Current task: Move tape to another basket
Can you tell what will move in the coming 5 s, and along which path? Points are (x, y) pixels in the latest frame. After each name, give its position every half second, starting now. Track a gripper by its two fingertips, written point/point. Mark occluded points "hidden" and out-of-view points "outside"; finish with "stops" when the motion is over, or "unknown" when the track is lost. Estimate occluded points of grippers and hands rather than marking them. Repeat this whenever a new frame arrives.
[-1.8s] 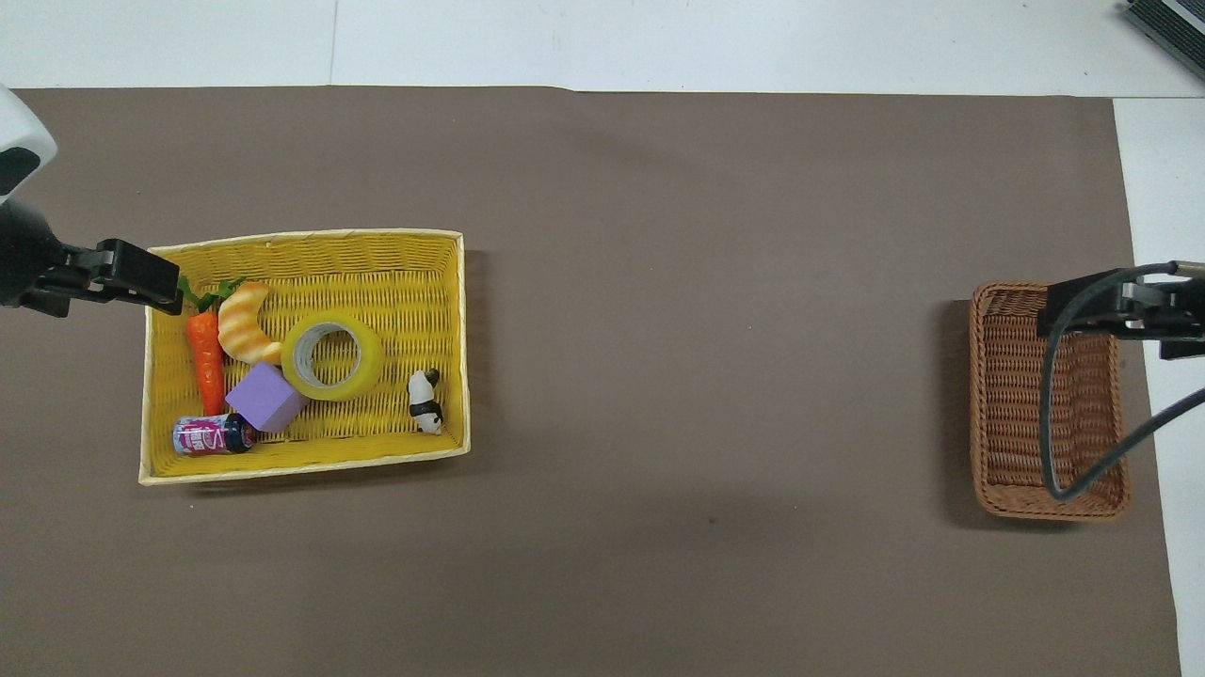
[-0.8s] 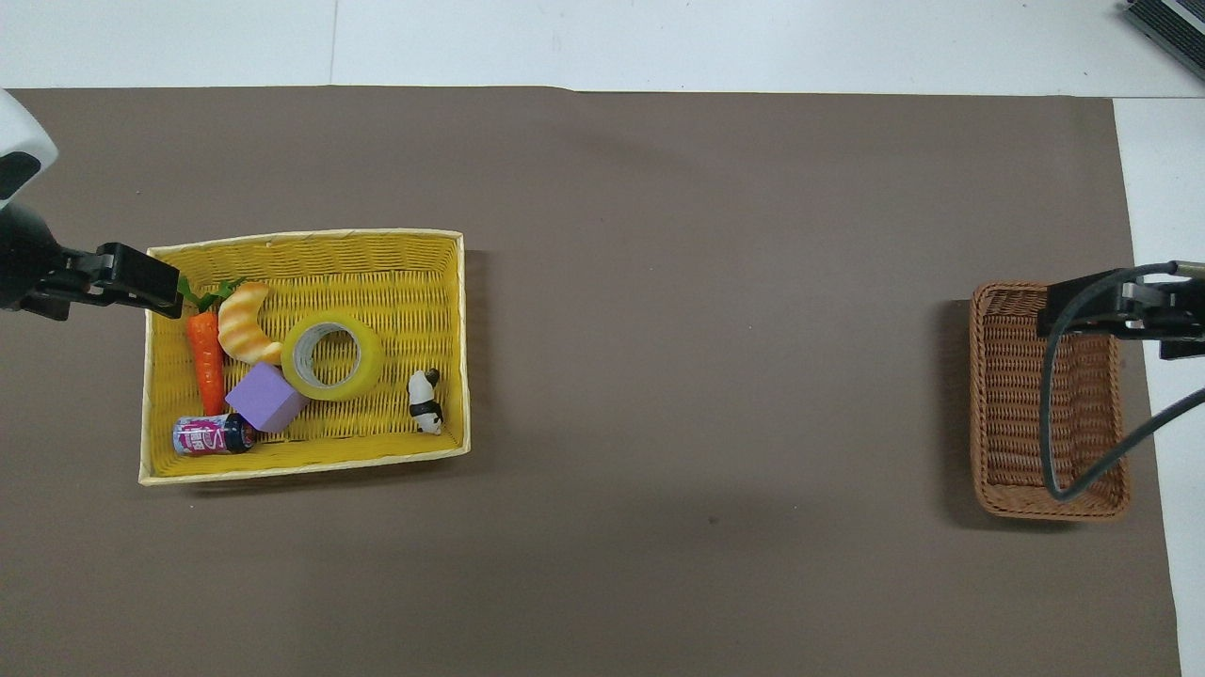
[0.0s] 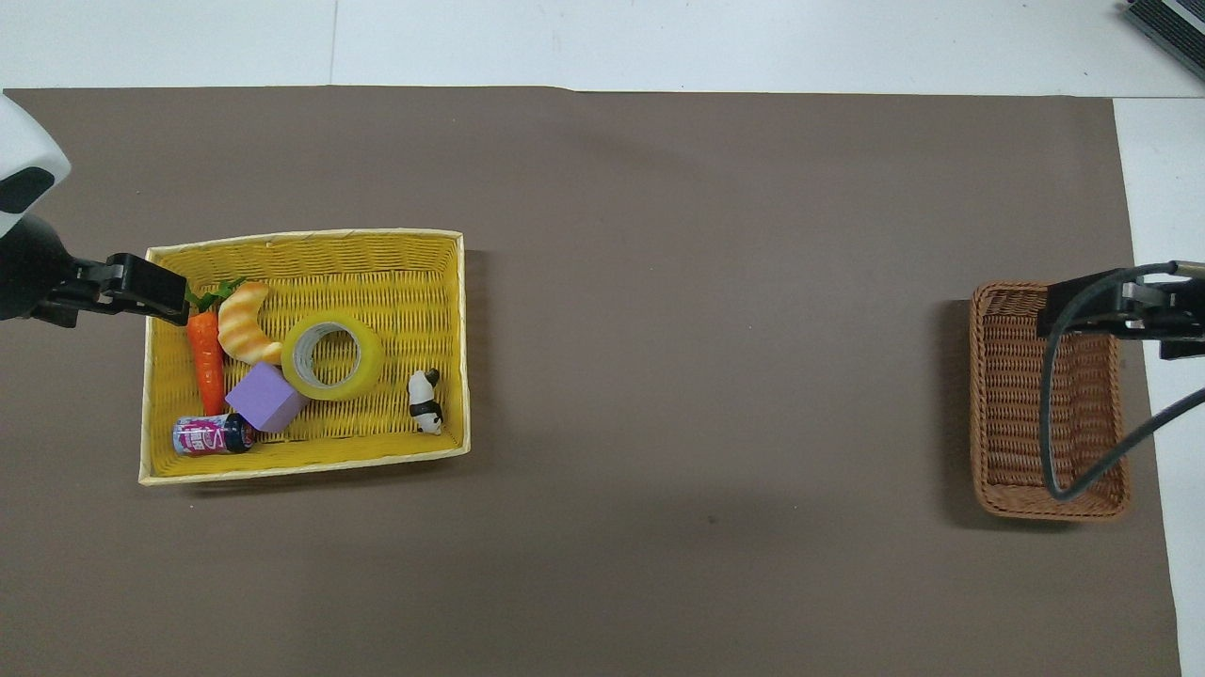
yellow tape roll: (331, 355) (331, 355) (331, 355) (331, 355) (331, 355) (331, 355) (331, 355) (331, 354) (328, 344) (296, 325) (266, 323)
robot's left gripper: (179, 312)/(73, 314) (195, 307)/(94, 310) (228, 308)/(136, 311) (265, 319)/(184, 322) (303, 333)/(231, 336) (322, 349)/(254, 352) (321, 352)/(266, 354) (309, 357)/(293, 357) (299, 345)/(283, 345) (274, 329)/(256, 330) (226, 329)/(205, 331)
robot's right gripper: (1164, 343)/(1047, 323) (1164, 343)/(1047, 323) (1164, 343)/(1047, 323) (1164, 343)/(1047, 323) (1164, 343)/(1047, 323) (1164, 343)/(1047, 323) (1166, 343)/(1049, 323) (1161, 347)/(1044, 327) (1146, 355)/(1032, 335) (1072, 354)/(972, 336) (974, 351)/(891, 331)

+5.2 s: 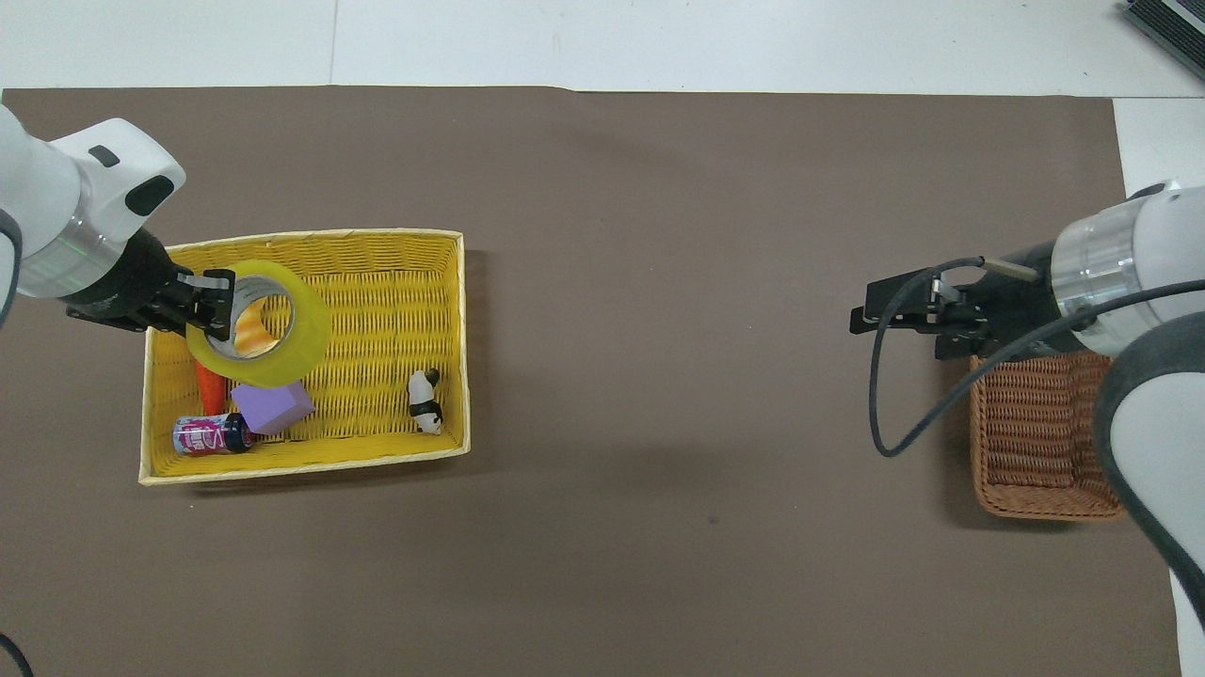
yellow tape roll: (258, 323) (342, 341) (497, 373) (599, 408) (665, 419) (701, 422) (707, 420) (713, 417) (737, 405) (835, 381) (933, 359)
robot's left gripper: (221, 328)/(200, 330) (307, 346)/(286, 348) (458, 377)/(438, 380) (569, 414)/(551, 417) (646, 431)/(628, 434) (668, 425)/(650, 429) (675, 427)/(658, 431) (685, 416)/(637, 427) (631, 380)/(555, 405) (496, 341)/(419, 370) (350, 287)/(273, 319)
robot's right gripper: (940, 347)/(861, 323) (824, 329)/(754, 292) (742, 354)/(680, 310) (728, 391)/(668, 373) (741, 410)/(682, 403) (753, 413)/(696, 410) (733, 417)/(710, 415) (729, 417)/(725, 416) (733, 416)/(732, 416) (864, 381)/(863, 381) (986, 359)/(986, 359)

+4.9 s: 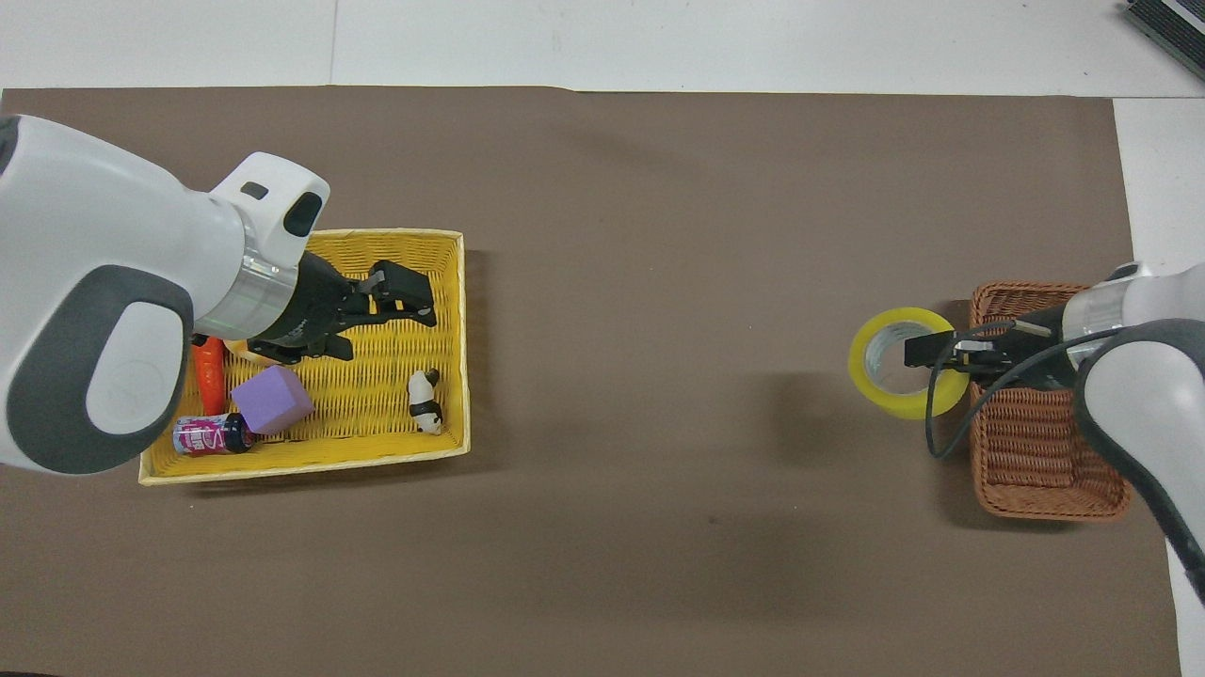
yellow tape roll: (907, 363) (1021, 346) (1041, 369) (1043, 371) (1044, 398) (1044, 408) stops
robot's left gripper: (379, 297)/(303, 331) (264, 280)/(174, 298) (169, 317)/(63, 322) (130, 320)/(19, 327) (126, 318)/(15, 326) (143, 307)/(37, 316) stops
robot's right gripper: (962, 362)/(961, 362) (1032, 357)/(1032, 357) (1053, 379)/(1053, 379) (1049, 404)/(1048, 403) (1075, 412)/(1050, 409) (1119, 352)/(1062, 348) (1073, 324)/(1007, 308) (1002, 338)/(922, 317) (1082, 351)/(982, 328) outside/(1108, 347) outside/(1105, 370)

